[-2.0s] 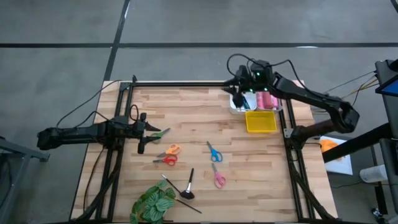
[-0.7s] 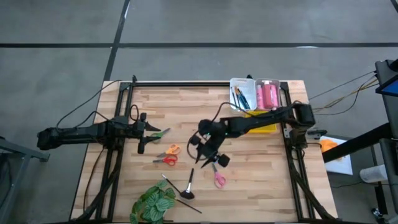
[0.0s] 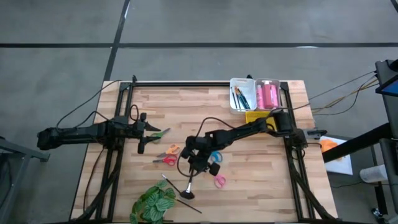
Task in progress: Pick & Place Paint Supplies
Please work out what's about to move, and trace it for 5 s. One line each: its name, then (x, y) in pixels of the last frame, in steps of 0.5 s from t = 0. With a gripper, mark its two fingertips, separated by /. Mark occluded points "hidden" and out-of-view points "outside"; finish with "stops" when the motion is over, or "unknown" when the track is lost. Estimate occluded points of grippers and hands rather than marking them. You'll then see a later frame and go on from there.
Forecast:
black fan brush: (189, 185) (189, 185) (189, 185) (189, 185) (188, 185) (189, 183) (189, 181) (190, 179) (190, 171) (196, 136) (202, 100)
robot's right gripper: (194, 176)/(190, 173) (194, 177)/(189, 175) (193, 180)/(188, 178) (193, 179)/(189, 176) (192, 178)/(191, 177) (192, 178)/(191, 177) (193, 178)/(191, 177) (194, 174)/(192, 173) (195, 166)/(194, 165) (197, 139)/(196, 138) (205, 102)/(206, 101)

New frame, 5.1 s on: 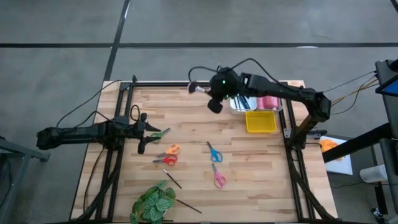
black fan brush: (204, 91) (226, 84) (243, 85) (243, 95) (243, 100) stops
robot's right gripper: (208, 95)/(209, 93) (225, 86)/(227, 85) (240, 91)/(242, 91) (242, 97)/(243, 97) (241, 101)/(243, 101) (239, 102)/(243, 102) (236, 97)/(241, 96) (234, 91)/(238, 88) (237, 104)/(240, 99) (242, 111)/(243, 106) (242, 111)/(244, 105)

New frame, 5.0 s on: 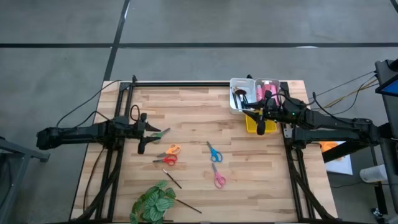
robot's left gripper: (161, 131)/(161, 138) (161, 131)/(161, 138) (161, 131)/(161, 138) (161, 133)/(161, 138) (157, 132)/(156, 137) (160, 141)/(159, 148) (158, 176)/(157, 185) (147, 204)/(144, 214) (140, 223)/outside outside (146, 220)/outside

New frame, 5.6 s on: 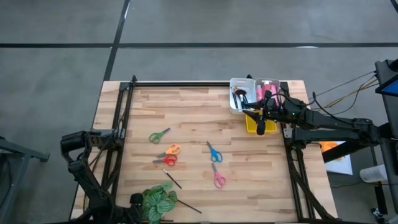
robot's left gripper: (149, 217)/outside (149, 218)/outside (150, 216)/(149, 223) (150, 218)/(149, 218) stops

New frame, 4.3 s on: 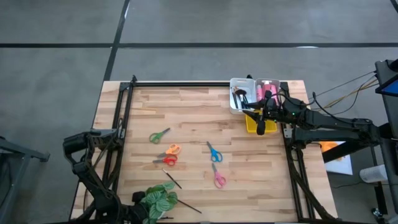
thin black paintbrush: (159, 218) (160, 218) (157, 217) (156, 214) (163, 201) (171, 188) (185, 164) (199, 139) (202, 136) stops
robot's left gripper: (150, 217)/(150, 218) (150, 218)/(150, 219) (150, 219)/(150, 219) outside (149, 212)/(149, 213) (161, 186)/(161, 186) (185, 147)/(185, 147) (194, 137)/(195, 137) (195, 141)/(195, 142) (194, 139)/(196, 143) (199, 125)/(201, 130)

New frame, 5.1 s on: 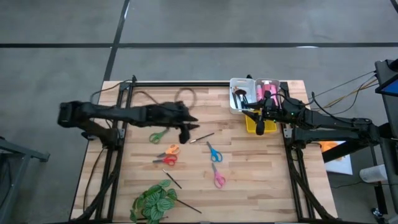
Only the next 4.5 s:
robot's left gripper: (197, 120)/(199, 126) (165, 113)/(166, 119) (160, 114)/(161, 120) (160, 114)/(161, 120) (160, 115)/(162, 120) (157, 123)/(159, 129) (154, 127)/(155, 132) stops
robot's right gripper: (242, 111)/(243, 106) (242, 111)/(243, 106) (242, 111)/(243, 106) (242, 111)/(243, 106) (242, 111)/(243, 106) (242, 111)/(243, 106) (241, 113)/(243, 108) (225, 126)/(225, 121) (208, 135)/(206, 130) (206, 139)/(205, 135)

